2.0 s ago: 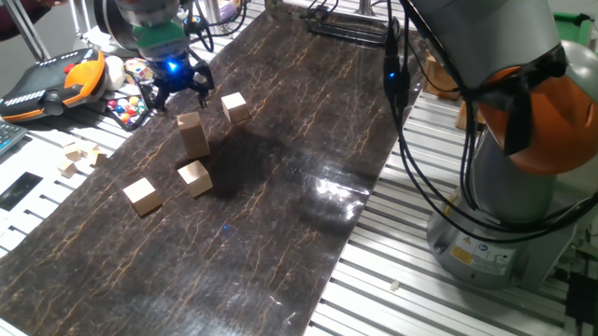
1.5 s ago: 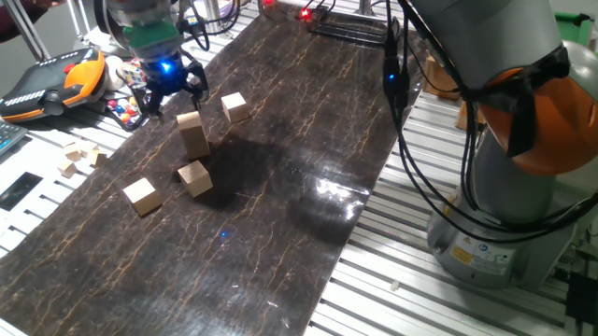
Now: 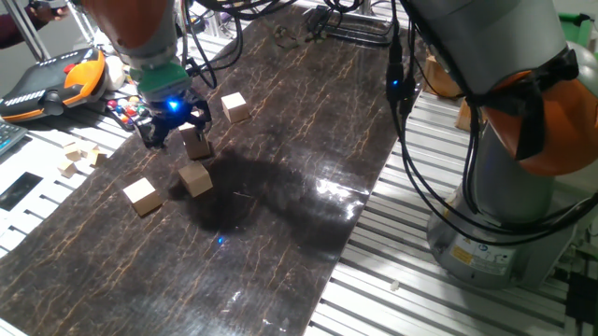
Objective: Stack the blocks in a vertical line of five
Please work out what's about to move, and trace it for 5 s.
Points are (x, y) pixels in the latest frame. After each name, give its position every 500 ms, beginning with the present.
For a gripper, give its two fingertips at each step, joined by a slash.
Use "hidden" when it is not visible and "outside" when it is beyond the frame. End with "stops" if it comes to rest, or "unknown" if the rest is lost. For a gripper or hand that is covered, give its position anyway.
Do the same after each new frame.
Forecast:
wooden cube: (195, 178) (195, 178) (195, 178) (195, 178) (195, 178) (195, 178) (195, 178) (195, 177) (194, 172) (192, 168) (186, 156)
gripper: (166, 150)/(198, 136) (165, 150)/(198, 136) (164, 148)/(199, 138) (165, 148)/(199, 138) (165, 162)/(200, 151) (170, 169)/(205, 156) (172, 176)/(205, 162) (177, 180)/(207, 166) (179, 182)/(207, 168) (183, 181)/(205, 170) (172, 160)/(196, 151)

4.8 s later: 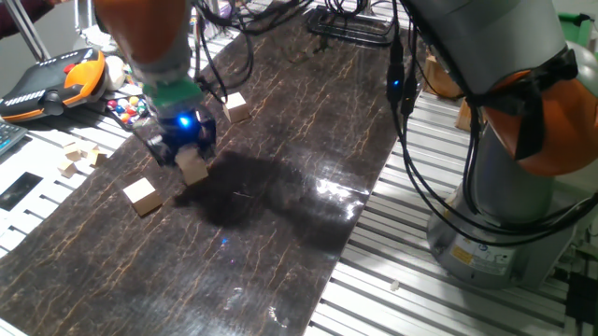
wooden cube: (192, 165) (180, 146) (178, 137) (177, 137) (175, 137) (175, 137) (177, 130) (179, 116) (181, 110) stops
gripper: (178, 169)/(200, 159) (166, 149)/(190, 140) (163, 140)/(189, 131) (163, 140)/(188, 131) (163, 140)/(188, 131) (163, 140)/(188, 131) (164, 135)/(190, 127) (166, 114)/(191, 107) (167, 108)/(192, 102) stops

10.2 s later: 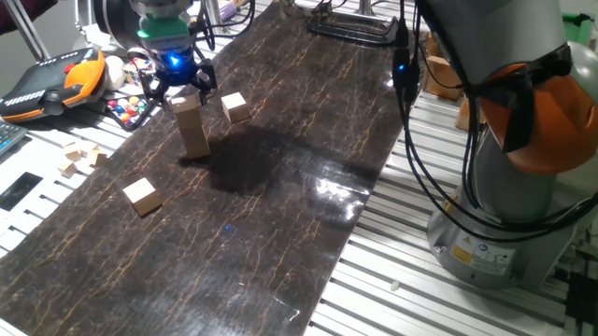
wooden cube: (142, 197) (142, 197) (142, 197) (142, 197) (142, 197) (142, 197) (142, 197) (142, 196) (143, 195) (143, 194) (148, 166)
gripper: (167, 108)/(202, 103) (162, 99)/(199, 94) (144, 98)/(182, 90) (136, 113)/(169, 104) (125, 146)/(158, 135) (120, 175)/(152, 160) (119, 190)/(155, 170) (120, 194)/(155, 175) (124, 199)/(156, 181) (129, 198)/(153, 184) (128, 180)/(153, 168)

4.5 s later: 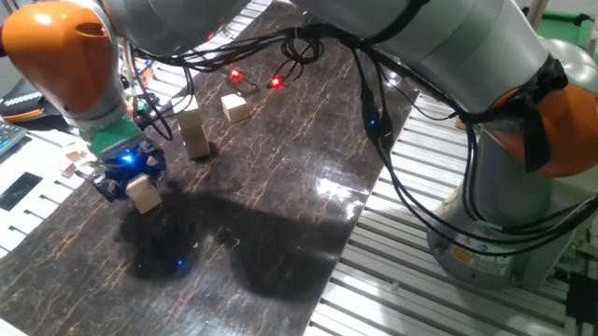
wooden cube: (143, 194) (148, 166) (153, 139) (158, 113) (162, 97) (163, 91) (163, 91) (163, 91) (167, 89) (173, 84) (175, 85)
gripper: (129, 198)/(153, 184) (128, 180)/(153, 168) (135, 147)/(160, 136) (145, 113)/(170, 103) (149, 92)/(175, 83) (150, 92)/(176, 83) (150, 91)/(176, 83) (150, 91)/(176, 83) (150, 91)/(176, 83) (159, 85)/(185, 77) (162, 84)/(188, 79)

